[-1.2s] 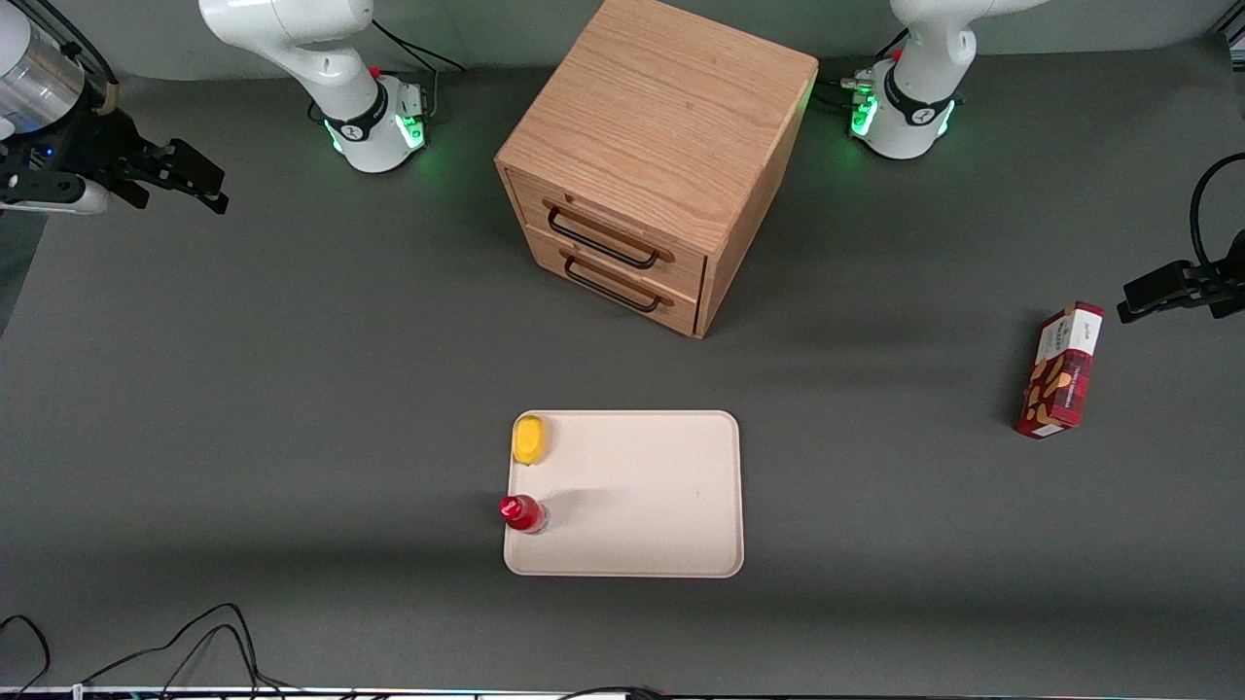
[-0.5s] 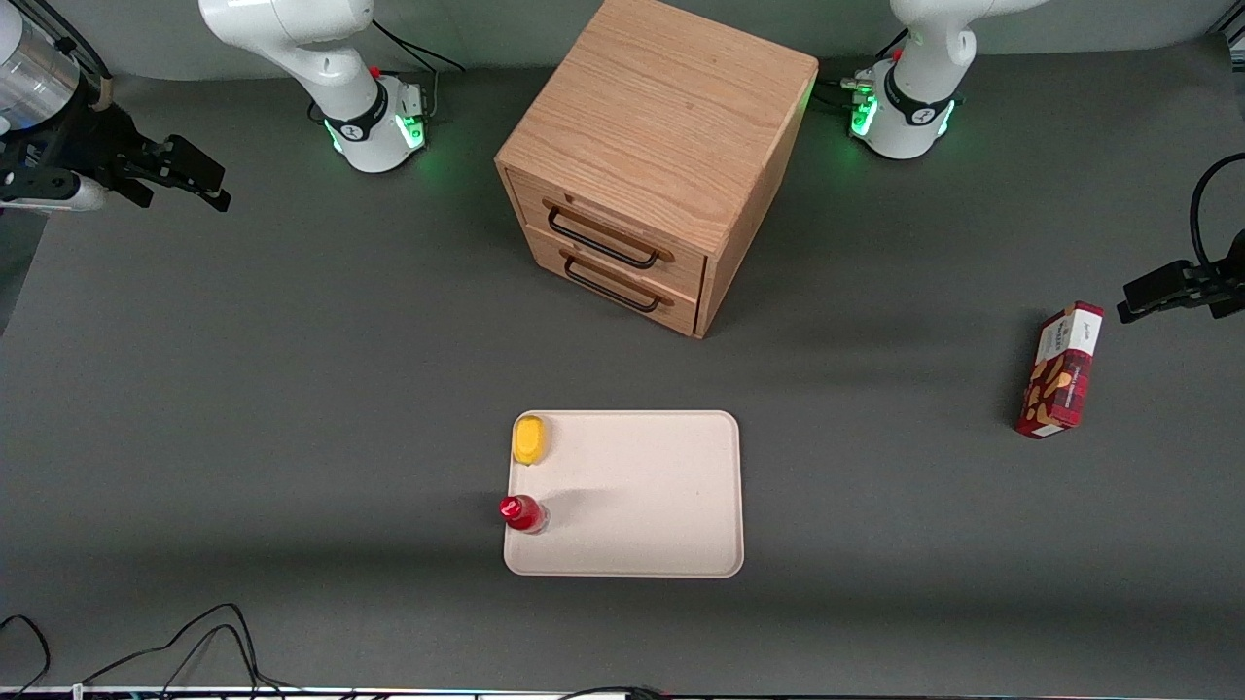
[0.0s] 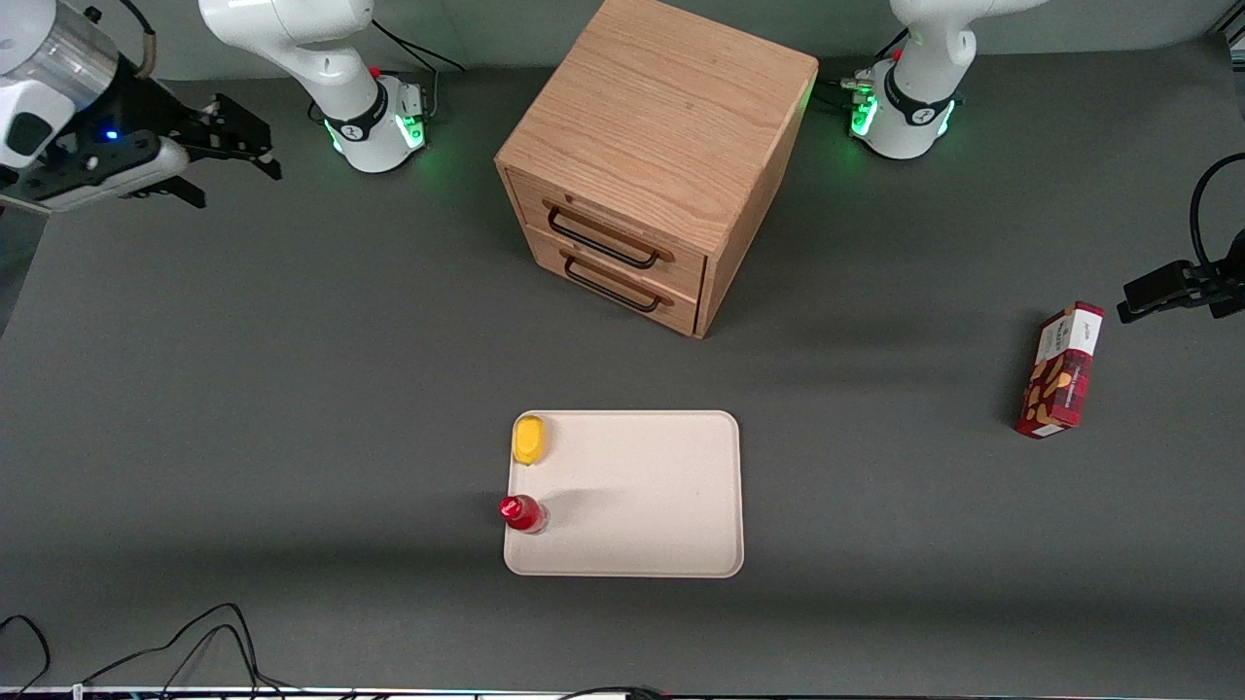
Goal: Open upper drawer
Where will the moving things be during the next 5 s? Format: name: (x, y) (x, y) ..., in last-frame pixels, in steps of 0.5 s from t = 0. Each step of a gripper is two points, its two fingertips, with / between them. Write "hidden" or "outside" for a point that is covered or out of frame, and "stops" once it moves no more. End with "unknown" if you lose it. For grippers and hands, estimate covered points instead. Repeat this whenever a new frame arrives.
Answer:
wooden upper drawer with black handle: (640, 177) (640, 177) (640, 177) (640, 177) (640, 177) (640, 177) (633, 190) (614, 223) (597, 253) (581, 282) (569, 303)
gripper: (209, 202)/(279, 176) (386, 207)/(436, 149) (522, 237)/(555, 176) (556, 270)/(584, 214) (564, 283)/(592, 229) (572, 293)/(599, 240) (572, 309)/(599, 257) (555, 354)/(585, 303) (530, 382)/(560, 332) (505, 414)/(535, 362) (478, 442)/(511, 390)

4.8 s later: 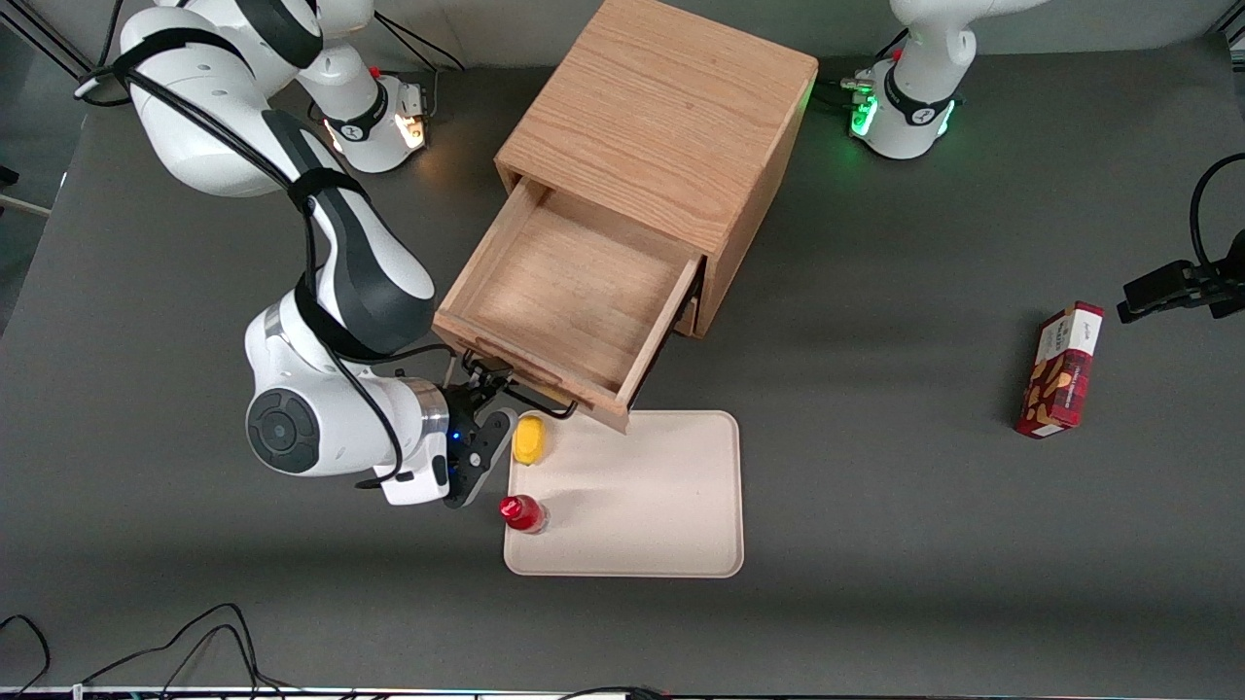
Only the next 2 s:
gripper: (481, 437)/(513, 384) (477, 447)/(510, 394) (397, 406)/(447, 340) (233, 197)/(306, 148) (178, 154)/(249, 130)

